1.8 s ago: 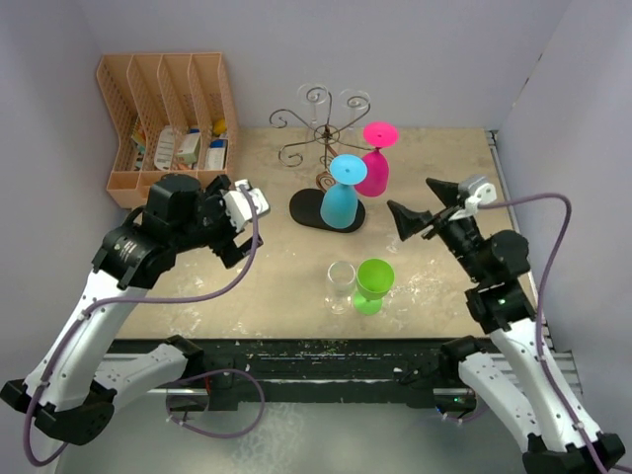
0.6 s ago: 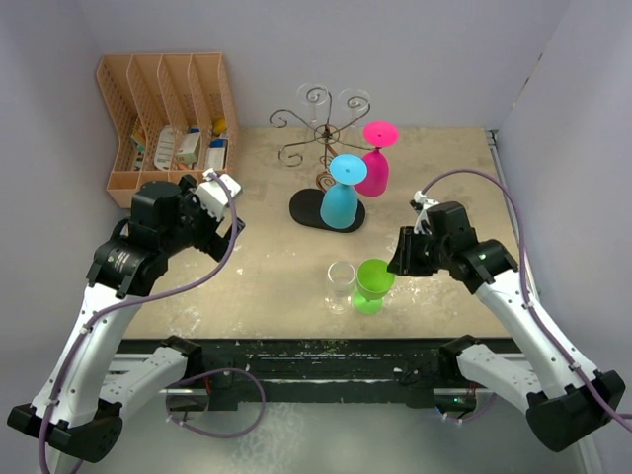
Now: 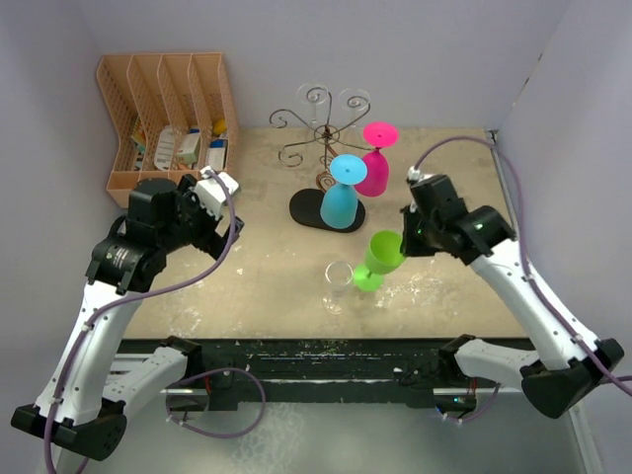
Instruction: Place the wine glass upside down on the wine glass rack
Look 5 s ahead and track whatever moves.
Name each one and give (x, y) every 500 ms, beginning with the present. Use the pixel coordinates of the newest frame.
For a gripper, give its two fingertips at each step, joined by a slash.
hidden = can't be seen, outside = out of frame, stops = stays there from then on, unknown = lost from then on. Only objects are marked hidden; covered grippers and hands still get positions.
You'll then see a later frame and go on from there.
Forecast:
green wine glass: (381, 258) (444, 181) (416, 131) (363, 87) (316, 72) (276, 85) (265, 89) (258, 94) (252, 94) (250, 96) (253, 107)
robot's left gripper: (208, 207)/(238, 235) (240, 197)/(260, 232) (263, 145)/(281, 165) (271, 103)/(272, 89) (269, 79)/(265, 63) (264, 69)/(264, 59) (260, 60)/(261, 60) (258, 52)/(258, 53) (258, 52)/(258, 52) (258, 51)/(259, 52) (269, 66)/(269, 67)
robot's right gripper: (405, 248)/(405, 248) (475, 186)/(475, 186) (433, 75)/(433, 75) (381, 82)/(381, 82) (342, 85)/(342, 85) (311, 94)/(312, 94) (304, 108)/(304, 107) (282, 123)/(282, 123) (269, 121)/(270, 121) (256, 127)/(257, 126) (230, 147)/(273, 120)

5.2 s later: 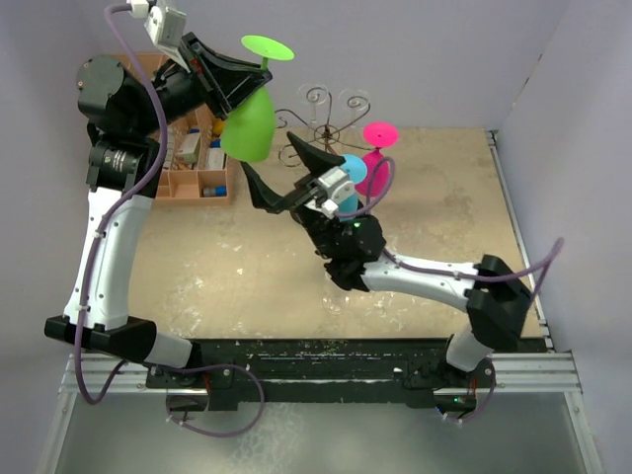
green wine glass: (254, 109) (248, 128) (243, 147) (250, 155) (261, 159) (273, 161) (277, 154) (279, 146) (271, 137) (271, 142) (271, 147)
robot's left gripper: (268, 69)/(268, 69) (238, 85)/(238, 85) (255, 125)/(255, 125) (264, 133)/(264, 134) (267, 140)/(267, 140) (285, 143)/(285, 143) (294, 137)/(294, 137) (289, 126)/(289, 127) (280, 118)/(280, 118) (279, 124)/(279, 124) (280, 130)/(280, 130)
robot's right gripper: (243, 159)/(286, 132) (328, 197)/(369, 155) (318, 214)/(355, 176) (318, 207)/(356, 174) (318, 204)/(357, 174) (313, 206)/(352, 175) (308, 202)/(347, 170) (309, 199)/(350, 166) stops

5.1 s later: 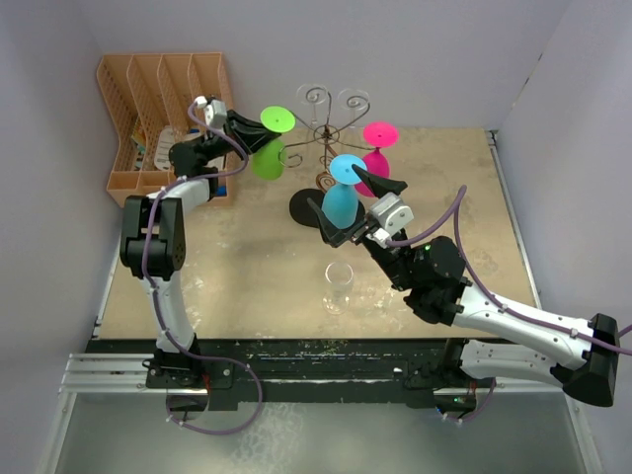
green wine glass: (271, 148) (291, 146) (286, 147) stops
robot's left gripper: (280, 131)/(280, 131) (281, 125)/(288, 154) (243, 132)/(257, 163) (209, 166)/(231, 195) (190, 218)/(218, 229) (167, 229)/(200, 236) stops
robot's right gripper: (309, 197)/(350, 165) (308, 197)/(349, 165) (311, 197)/(353, 165) (333, 217)/(372, 194) (363, 253)/(366, 253) (347, 267)/(350, 267) (345, 272)/(354, 271) (341, 258)/(353, 257) (347, 266)/(359, 264) (347, 275)/(356, 273) (347, 278)/(352, 277)

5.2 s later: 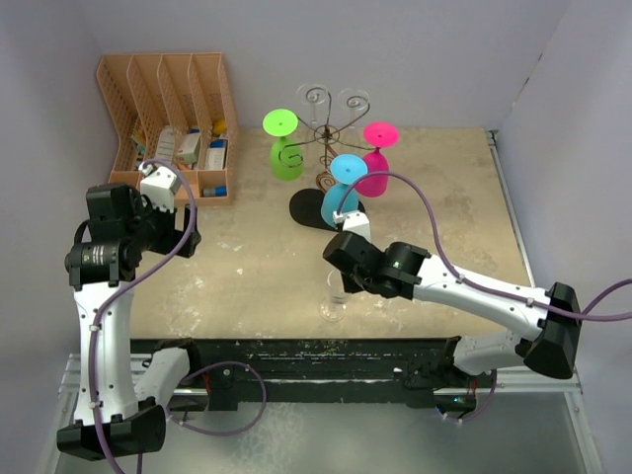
clear wine glass: (337, 290) (345, 281) (326, 257) (302, 180) (291, 123) (277, 113) (271, 108) (265, 104) (259, 100) (253, 99) (249, 103)
robot's left gripper: (166, 227)/(200, 237) (166, 227)/(200, 237) (198, 219)/(220, 228) (224, 188)/(227, 189) (238, 122)/(238, 113) (243, 88)/(243, 80) (253, 87)/(256, 80) (262, 75)/(262, 75) (258, 69)/(258, 69) stops
robot's right gripper: (348, 278)/(352, 277) (363, 270)/(366, 270) (350, 245)/(353, 244) (335, 170)/(339, 170) (319, 126)/(323, 125) (308, 120)/(312, 120) (304, 117)/(308, 117) (284, 124)/(287, 124) (274, 125)/(278, 124) (252, 137)/(267, 129) (239, 152)/(264, 137)

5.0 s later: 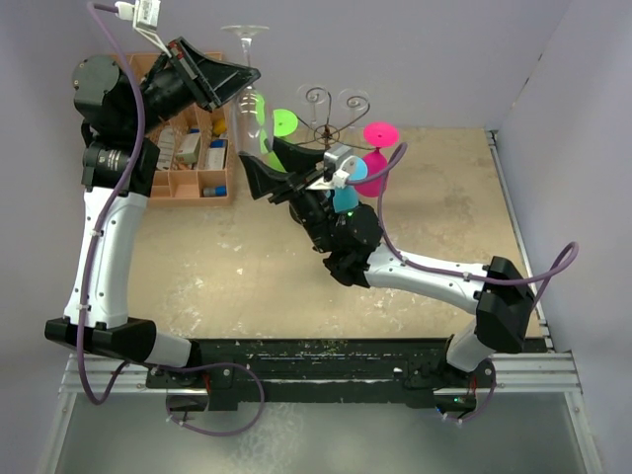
clear wine glass: (250, 103) (244, 109) (244, 155) (269, 213) (271, 209) (290, 210) (295, 202) (298, 192) (300, 183) (294, 173) (289, 171)
robot's left gripper: (257, 70)/(257, 70) (253, 75)/(253, 75) (254, 142)/(254, 142) (288, 198)/(288, 198) (278, 189)/(278, 189) (301, 200)/(301, 200) (314, 188)/(314, 189) (310, 174)/(310, 174) (307, 166)/(307, 166) (298, 157)/(298, 157) (289, 154)/(289, 154)
robot's right gripper: (239, 151)/(265, 136) (242, 171)/(278, 143) (312, 206)/(343, 167) (324, 203)/(359, 170) (317, 193)/(354, 162) (346, 186)/(385, 155) (349, 177)/(392, 148) (377, 172)/(420, 146) (374, 172)/(419, 146) (361, 175)/(407, 148) (358, 173)/(404, 146)

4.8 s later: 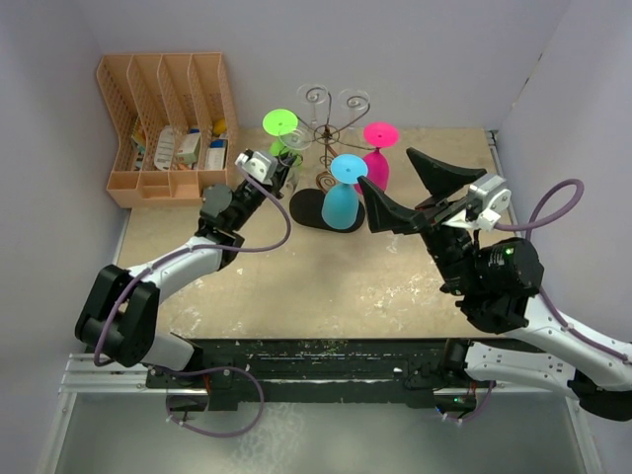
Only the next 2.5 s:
clear wine glass: (291, 168) (286, 176) (292, 187) (301, 188) (301, 189) (298, 193)
robot's left gripper: (293, 154)/(293, 154) (286, 161)/(286, 161) (293, 175)/(294, 175) (292, 174)/(299, 182) (274, 165)/(301, 194) (231, 179)/(260, 207)
robot's right gripper: (360, 175)/(406, 148) (357, 174)/(403, 146) (357, 174)/(402, 146) (358, 174)/(403, 146) (352, 175)/(397, 147) (340, 170)/(386, 146)

